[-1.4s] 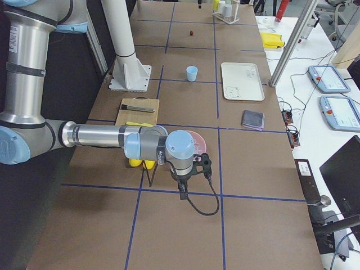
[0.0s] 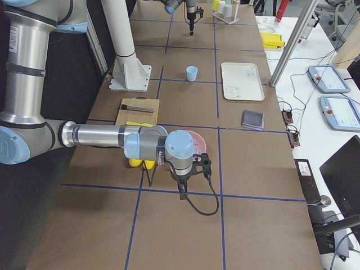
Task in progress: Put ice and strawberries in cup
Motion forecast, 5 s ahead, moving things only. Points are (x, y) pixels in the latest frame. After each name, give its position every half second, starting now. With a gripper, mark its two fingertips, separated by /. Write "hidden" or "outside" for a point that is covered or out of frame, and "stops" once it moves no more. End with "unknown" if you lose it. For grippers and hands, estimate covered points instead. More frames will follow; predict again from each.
small red strawberry: (191, 33) (191, 33) (190, 31) (189, 27) (188, 26) (189, 31) (190, 43) (190, 54) (191, 62) hidden hidden
right gripper (far arm): (191, 35)/(192, 33) (191, 35)/(191, 33) (190, 33)/(190, 31) (189, 29)/(189, 27) (188, 28)/(188, 26) (189, 33)/(189, 31) (190, 44)/(190, 42) (190, 55)/(190, 53) (191, 63)/(191, 61) stops

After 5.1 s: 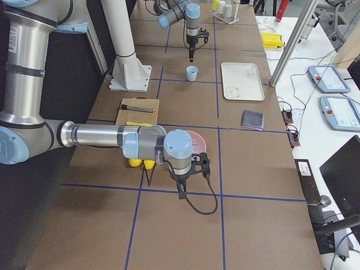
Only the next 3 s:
right gripper (far arm): (191, 62)/(191, 59) (195, 41)/(195, 38) (197, 27)/(197, 25) outside outside outside outside
left gripper (near arm): (182, 199)/(182, 196) (182, 199)/(182, 196) (183, 198)/(183, 196) (185, 196)/(185, 194) (186, 195)/(186, 192) stops

